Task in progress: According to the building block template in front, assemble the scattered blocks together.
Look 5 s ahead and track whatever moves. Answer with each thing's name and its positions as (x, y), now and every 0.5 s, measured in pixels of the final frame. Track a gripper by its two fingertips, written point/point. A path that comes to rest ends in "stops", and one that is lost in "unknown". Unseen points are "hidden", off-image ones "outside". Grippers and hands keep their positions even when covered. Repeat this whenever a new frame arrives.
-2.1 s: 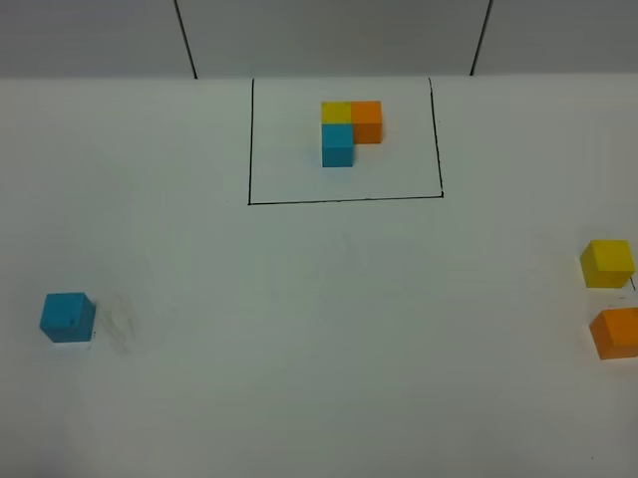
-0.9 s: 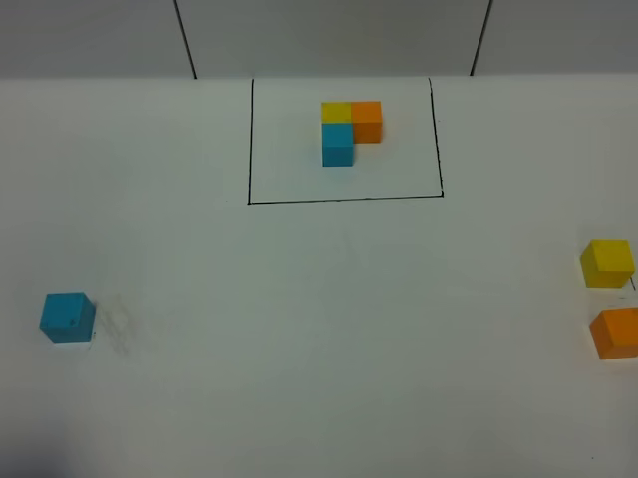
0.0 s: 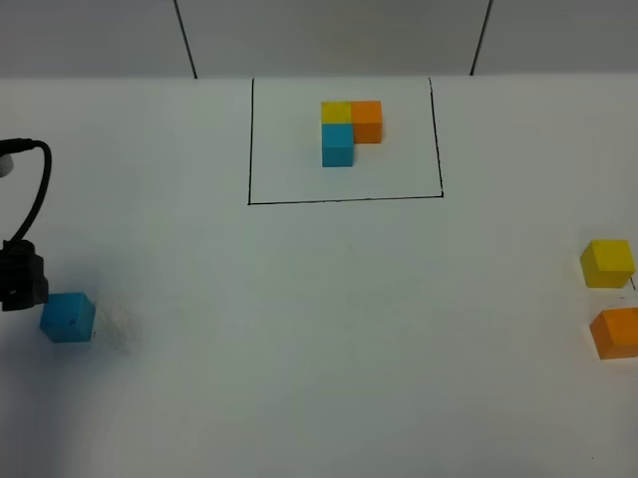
blue cube: (68, 318) (68, 318) (68, 318) (66, 308) hidden (276, 292) (311, 310) (320, 315) stops
left gripper: (24, 305)/(0, 317) (67, 298)/(3, 307) (95, 312)/(24, 321) (88, 307)/(43, 308) (212, 253)/(181, 277) (274, 276)/(280, 311) (310, 294)/(312, 330) (320, 299)/(320, 336) (323, 254)/(319, 314) (255, 184)/(245, 255) outside

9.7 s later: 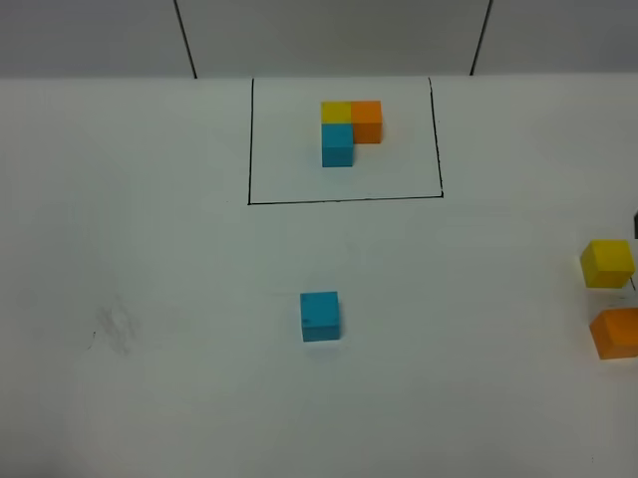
yellow cube: (607, 263) (607, 263) (607, 263) (607, 263) (598, 216) (435, 213) (356, 236) (312, 256) (317, 262) (319, 276) (319, 282)
right gripper: (636, 236)/(636, 232) (598, 237)/(636, 233) (583, 253)/(636, 250) (577, 268)/(633, 265) (573, 223)/(623, 221) (410, 218)/(460, 216) (332, 242)/(380, 238) (289, 262)/(335, 258) (295, 268)/(340, 264) (297, 282)/(343, 280) (292, 285)/(347, 282)

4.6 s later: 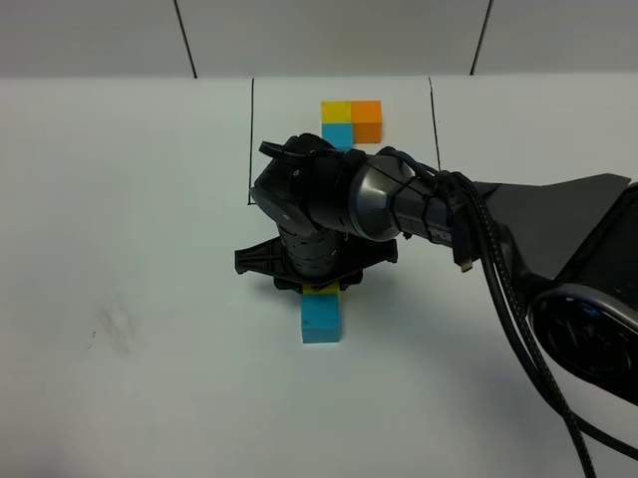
right gripper: (298, 287)/(344, 286) (289, 284)/(349, 281) (280, 282)/(353, 276) (295, 222)/(377, 213) (323, 141)/(407, 131) outside outside (618, 294)/(636, 286) (607, 312)/(636, 304) (592, 334)/(636, 325) (595, 341)/(636, 329)

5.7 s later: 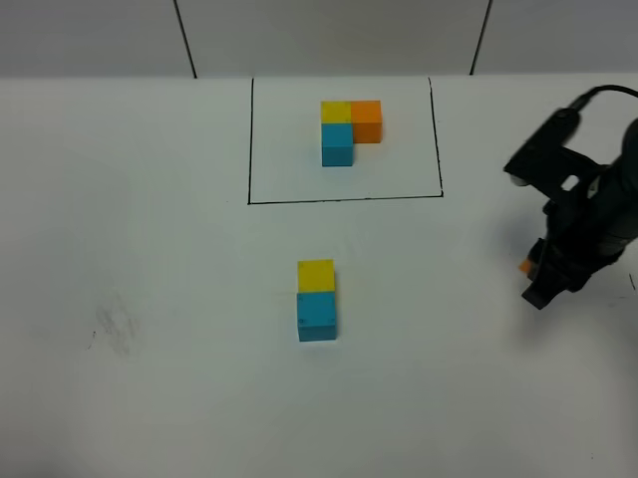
orange cube: (546, 263) (446, 255) (418, 264) (390, 273) (362, 282) (355, 280) stops
right gripper: (537, 281)/(558, 249) (445, 275)/(450, 240) (418, 284)/(421, 248) (391, 293)/(392, 256) (364, 302)/(363, 264) (357, 301)/(356, 262) (354, 303)/(354, 265) (361, 308)/(360, 257) (469, 254)/(474, 190) (620, 157)/(636, 105) outside

